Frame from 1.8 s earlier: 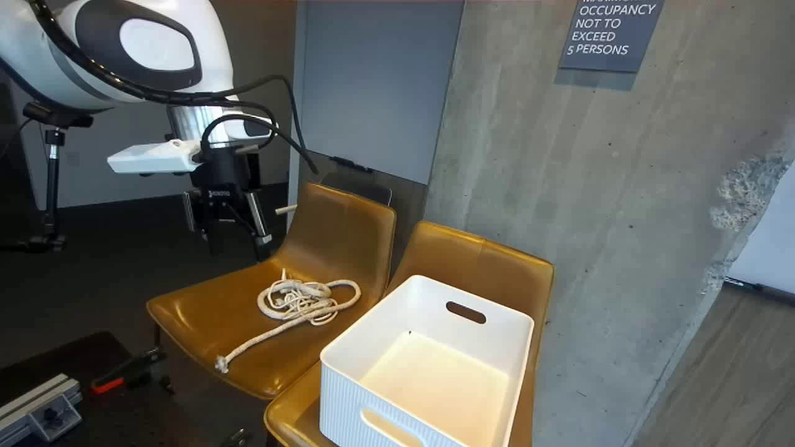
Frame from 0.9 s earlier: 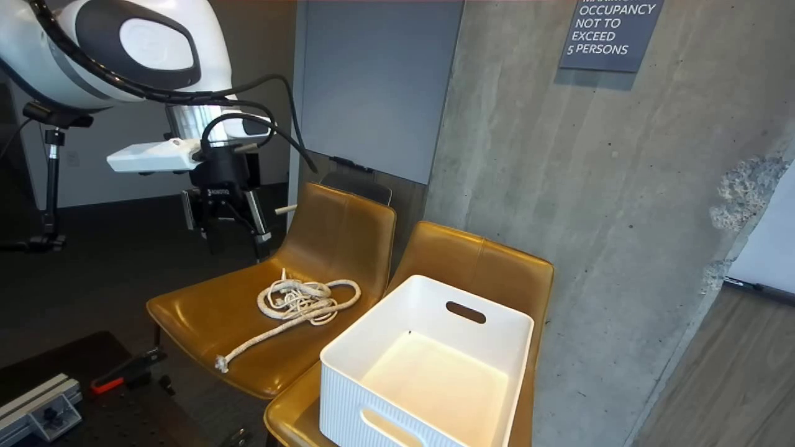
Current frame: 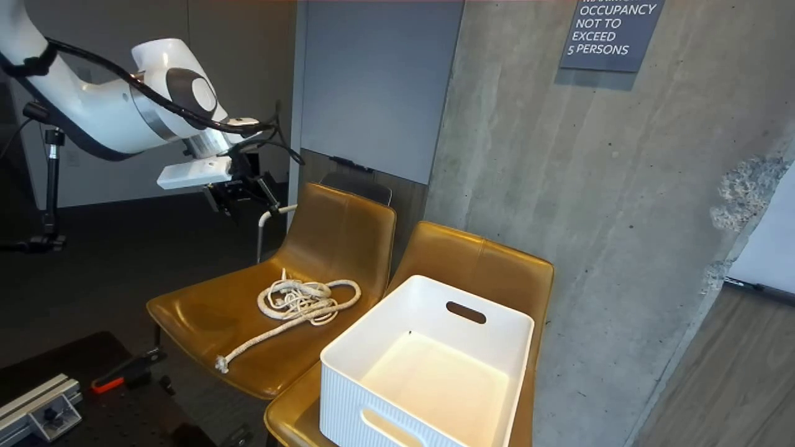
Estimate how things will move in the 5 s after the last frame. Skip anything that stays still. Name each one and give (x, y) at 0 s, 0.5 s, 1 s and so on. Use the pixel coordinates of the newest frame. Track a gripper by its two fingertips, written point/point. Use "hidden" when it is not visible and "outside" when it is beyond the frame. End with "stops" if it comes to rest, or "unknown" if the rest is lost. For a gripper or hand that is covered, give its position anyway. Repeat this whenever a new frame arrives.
tangled thick white rope: (293, 298) (293, 298) (293, 298) (293, 298) (292, 299) (291, 302) (292, 302) (294, 298) (307, 281) (325, 235) (378, 168)
frayed white rope: (302, 315) (302, 315) (302, 315) (302, 315) (301, 316) (301, 317) (300, 316) (301, 314) (311, 305) (322, 274) (385, 205)
gripper: (278, 217)/(244, 221) (308, 228)/(277, 229) (323, 257)/(293, 259) (338, 265)/(309, 266) (328, 288)/(300, 286) (317, 304)/(291, 302) (311, 305)/(297, 305) (309, 300)/(309, 300) (330, 263)/(330, 263) (360, 191)/(360, 191) (401, 109)/(401, 109)

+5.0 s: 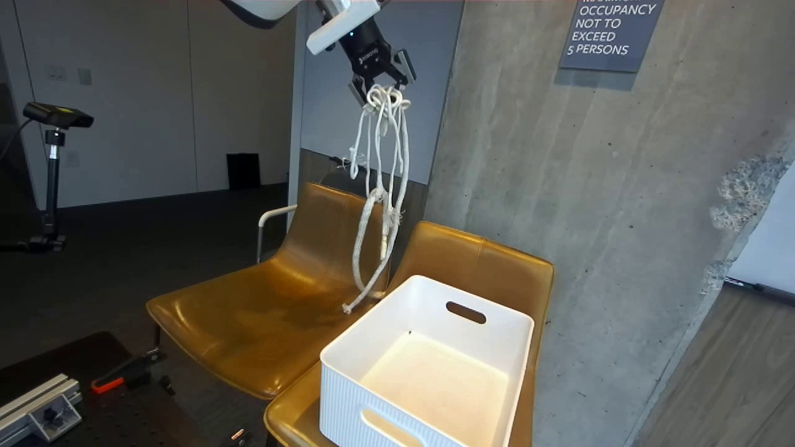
tangled thick white rope: (378, 168) (429, 157) (481, 145) (515, 142) (483, 168) (481, 201) (479, 248) (447, 314) (426, 363) (417, 393) (420, 404)
frayed white rope: (385, 205) (443, 192) (501, 178) (543, 168) (518, 182) (505, 247) (494, 309) (475, 344) (459, 364) (448, 368) (441, 373)
gripper: (401, 109)/(401, 109) outside outside outside (570, 21)/(570, 21) (540, 108)/(540, 108) (501, 196)/(501, 196) (479, 261)/(479, 261) (441, 341)/(441, 341) (397, 356)/(392, 355) (422, 326)/(392, 324)

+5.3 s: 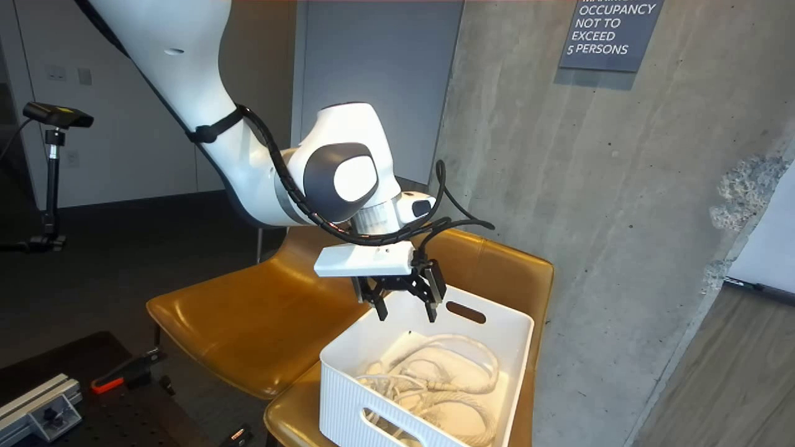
tangled thick white rope: (420, 404) (420, 404) (422, 407) (425, 411) (425, 409) (415, 378) (405, 347) (388, 309) (341, 246) (296, 230) (299, 238)
frayed white rope: (441, 374) (441, 374) (441, 374) (441, 376) (441, 376) (437, 372) (432, 367) (428, 363) stops
gripper: (432, 318)/(387, 317) (427, 360)/(380, 353) (433, 402)/(390, 389) (442, 424)/(400, 417) (429, 412)/(410, 410) (421, 398)/(421, 398) (424, 323)/(424, 323) (396, 220)/(396, 220) (315, 142)/(315, 142) (260, 123)/(260, 123) (267, 142)/(267, 142)

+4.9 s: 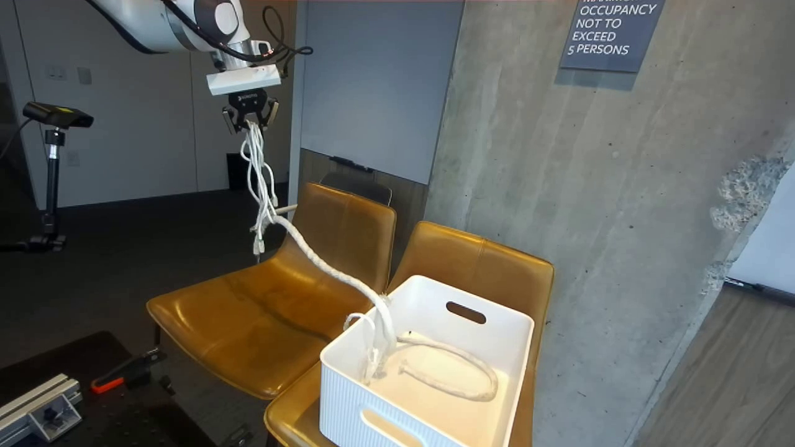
tangled thick white rope: (298, 236) (302, 253) (302, 273) (325, 312) (323, 312) (323, 312) (323, 312) (323, 311) (323, 308) (291, 284) (282, 283)
gripper: (265, 139)/(265, 139) (278, 167)/(278, 167) (278, 191)/(278, 191) (310, 194)/(292, 200) (347, 208)/(313, 222) (362, 250)/(332, 267) (373, 286)/(347, 303) (374, 301)/(361, 310) (362, 295)/(359, 298) (302, 243)/(298, 244) (277, 230)/(274, 231)

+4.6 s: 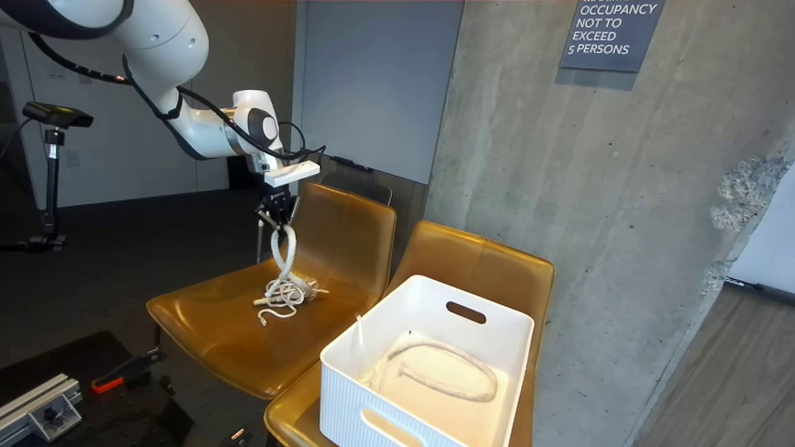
tangled thick white rope: (284, 279) (281, 285) (278, 290) (274, 294) stops
gripper: (289, 234)/(286, 236) (281, 232)/(278, 234) (300, 230)/(285, 233) (317, 228)/(283, 235) (341, 250)/(302, 262) (390, 269)/(348, 282) (433, 314)/(390, 328) (475, 348)/(432, 359) (483, 356)/(441, 359) (489, 376)/(447, 376) (464, 399)/(427, 392)

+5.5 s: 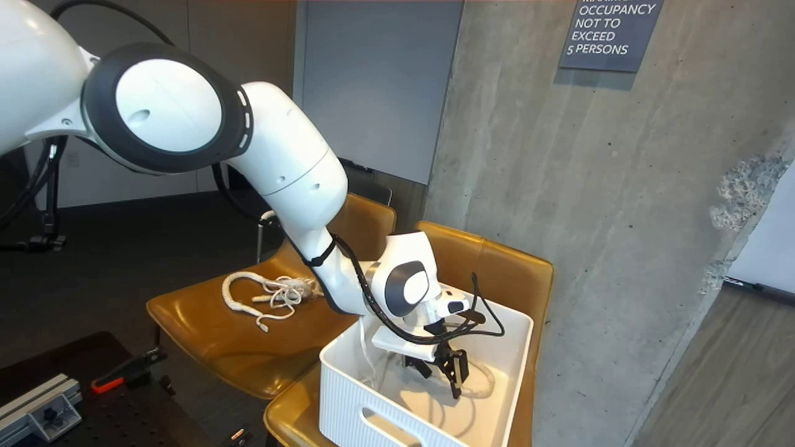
frayed white rope: (425, 369) (427, 368) (401, 359) (384, 353) stops
white plastic bin: (425, 372) (425, 372) (402, 370) (387, 366) stops
gripper: (457, 394)/(429, 386) (450, 386)/(442, 383) (427, 336)/(426, 336) (401, 262)/(400, 263) (403, 233)/(401, 233) (418, 271)/(396, 274) (427, 339)/(390, 339) (435, 358)/(401, 355) (432, 357)/(417, 356) (436, 343)/(436, 343) (442, 303)/(442, 303)

